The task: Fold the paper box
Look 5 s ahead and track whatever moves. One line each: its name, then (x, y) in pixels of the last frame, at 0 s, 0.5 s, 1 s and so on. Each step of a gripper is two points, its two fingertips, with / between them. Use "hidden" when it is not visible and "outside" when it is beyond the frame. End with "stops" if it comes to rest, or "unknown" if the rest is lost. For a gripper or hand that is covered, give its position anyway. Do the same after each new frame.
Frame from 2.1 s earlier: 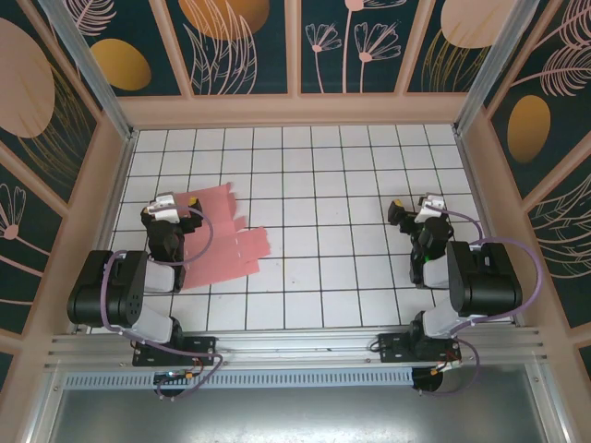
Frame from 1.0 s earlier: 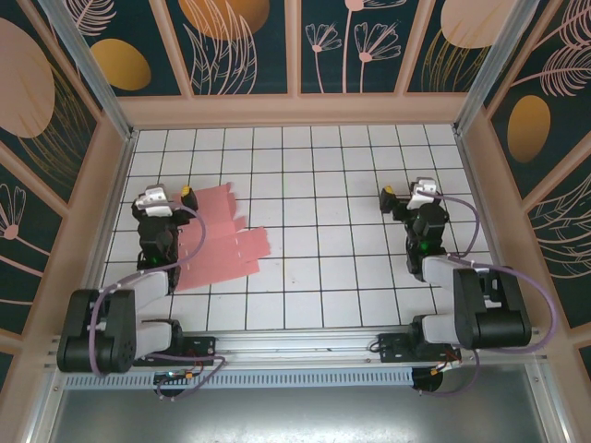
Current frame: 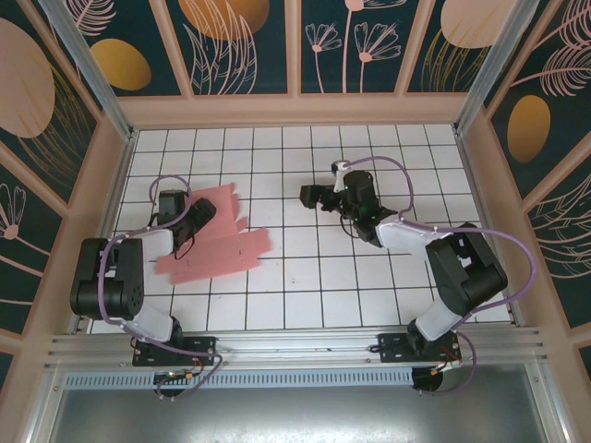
pink paper box blank: (210, 234) (259, 220) (290, 216) (290, 216) (300, 210) (306, 212) (312, 214) (313, 214) (316, 212) stops
robot's left gripper: (193, 225)/(209, 209) (240, 207)/(254, 191) (272, 190)/(291, 177) (238, 219)/(260, 205) (228, 223)/(251, 208) (240, 219)/(263, 204) (267, 201)/(290, 190) (270, 202)/(293, 193) (275, 234)/(298, 225) (285, 198)/(313, 194) (308, 168)/(330, 167)
robot's right gripper: (305, 188)/(331, 187) (323, 189)/(344, 196) (344, 191)/(365, 200) (305, 174)/(326, 178) (303, 175)/(323, 183) (329, 186)/(350, 196) (337, 181)/(356, 192) (334, 185)/(353, 197) (315, 160)/(334, 170) (321, 164)/(344, 171) (319, 234)/(344, 236)

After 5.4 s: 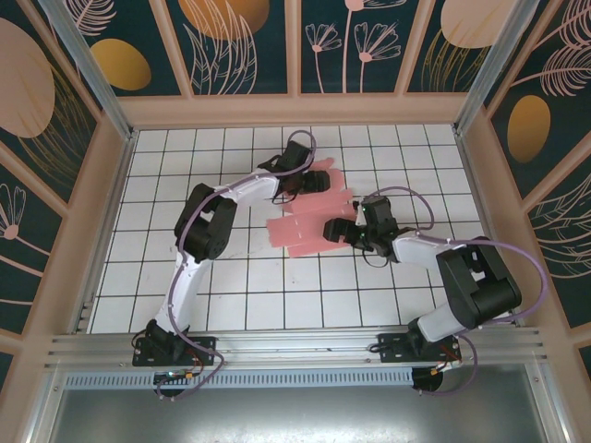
robot's left gripper: (305, 187)/(325, 184) (296, 204)/(317, 197) (287, 233)/(308, 224) (304, 199)/(326, 194) (304, 208)/(320, 205) (303, 216)/(312, 213) (303, 216)/(312, 213) (302, 217)/(312, 214) (298, 213)/(311, 209) (288, 212)/(304, 208) (287, 220)/(302, 215)
robot's right gripper: (327, 231)/(350, 237) (340, 215)/(363, 225) (338, 183)/(359, 192) (350, 178)/(373, 186) (369, 207)/(389, 219) (364, 211)/(377, 222) (362, 210)/(366, 214) (361, 205)/(362, 206) (359, 207)/(359, 208) (357, 199)/(357, 199) (361, 191)/(361, 191)

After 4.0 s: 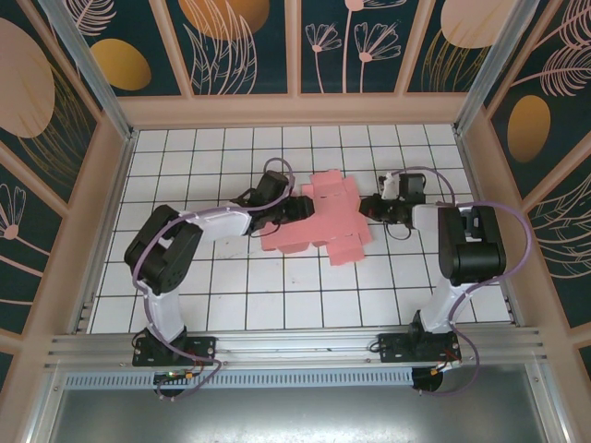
pink paper box blank: (317, 218) (318, 213) (319, 208) (319, 205) (321, 204) (321, 204) (322, 203) (323, 202) stops
robot's left gripper: (298, 213)/(311, 209) (288, 213)/(304, 208) (287, 220)/(302, 215) (288, 221)/(303, 216) (290, 222)/(304, 217) (290, 222)/(305, 217) (291, 221)/(305, 216) (291, 221)/(305, 216) (290, 222)/(304, 217) (291, 215)/(306, 210) (292, 214)/(306, 208)
robot's right gripper: (358, 207)/(359, 207) (357, 199)/(357, 199) (361, 191)/(361, 191) (356, 199)/(356, 199) (360, 198)/(361, 198) (357, 199)/(357, 199) (355, 198)/(355, 198) (358, 197)/(358, 197) (357, 198)/(370, 195) (365, 185)/(382, 187) (367, 199)/(371, 200)

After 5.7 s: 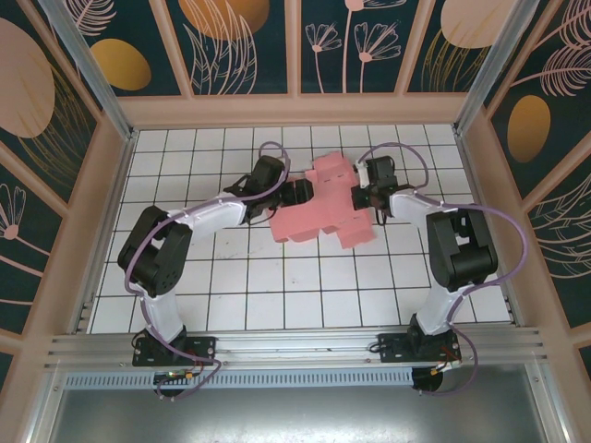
pink paper box blank: (319, 204) (316, 205) (315, 206) (315, 207) (314, 207) (314, 207) (313, 208) (309, 213) (301, 220) stops
robot's left gripper: (288, 194)/(309, 190) (291, 164)/(307, 161) (301, 178)/(315, 174) (310, 188)/(323, 184) (310, 199)/(324, 196) (312, 189)/(325, 184) (311, 197)/(321, 192) (302, 161)/(320, 153) (306, 152)/(323, 149) (309, 169)/(321, 166) (316, 181)/(323, 177)
robot's right gripper: (360, 193)/(360, 193) (355, 192)/(355, 192) (355, 192)/(355, 192) (355, 192)/(355, 192) (355, 193)/(355, 193) (354, 193)/(354, 193) (353, 195)/(354, 195) (349, 196)/(349, 196) (337, 198)/(337, 198) stops

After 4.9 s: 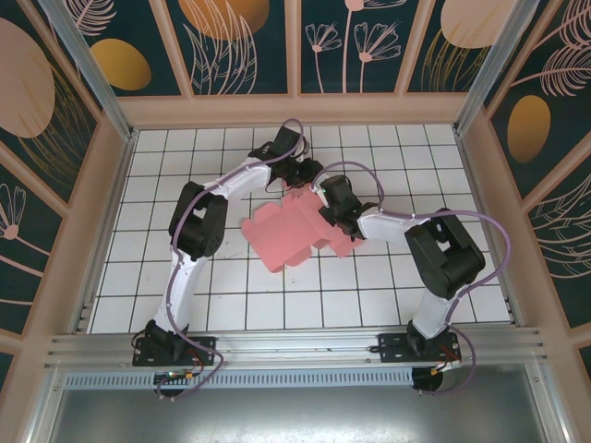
pink paper box blank: (298, 222) (297, 220) (298, 219) (302, 217) (308, 210) (310, 209) (310, 209) (311, 207) (317, 204) (309, 208) (302, 212)
robot's left gripper: (314, 181)/(322, 177) (319, 180)/(323, 178) (320, 180)/(323, 178) (305, 175)/(323, 164) (273, 163)/(298, 152) (269, 174)/(294, 163) (261, 184)/(287, 174) (260, 181)/(286, 171) (257, 181)/(281, 168) (241, 181)/(262, 165) (224, 172)/(247, 158)
robot's right gripper: (335, 200)/(335, 200) (335, 199)/(335, 199) (335, 199)/(335, 199) (337, 197)/(338, 197) (349, 192)/(349, 192) (348, 194)/(348, 194) (349, 194)/(349, 194) (349, 191)/(350, 191) (355, 187)/(355, 186) (346, 180)/(347, 179) (321, 182)/(321, 182)

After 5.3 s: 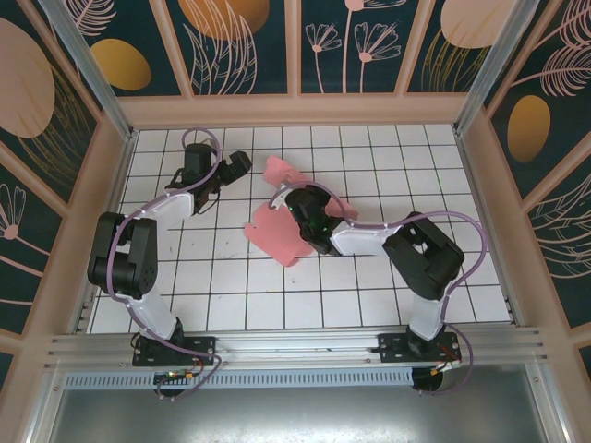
robot's left gripper: (222, 175)/(245, 161) (222, 173)/(244, 160) (223, 164)/(246, 152) (231, 156)/(253, 147) (248, 139)/(271, 135) (277, 163)/(288, 161) (275, 181)/(286, 178) (275, 177)/(286, 172) (274, 168)/(287, 162) (274, 168)/(287, 161) (273, 182)/(285, 175)
robot's right gripper: (314, 186)/(314, 186) (312, 187)/(312, 186) (308, 192)/(308, 192) (305, 196)/(305, 195) (306, 196)/(306, 196) (305, 197)/(305, 196) (307, 193)/(307, 193) (305, 190)/(305, 190) (303, 190)/(303, 190) (306, 188)/(306, 188) (306, 179)/(306, 179)

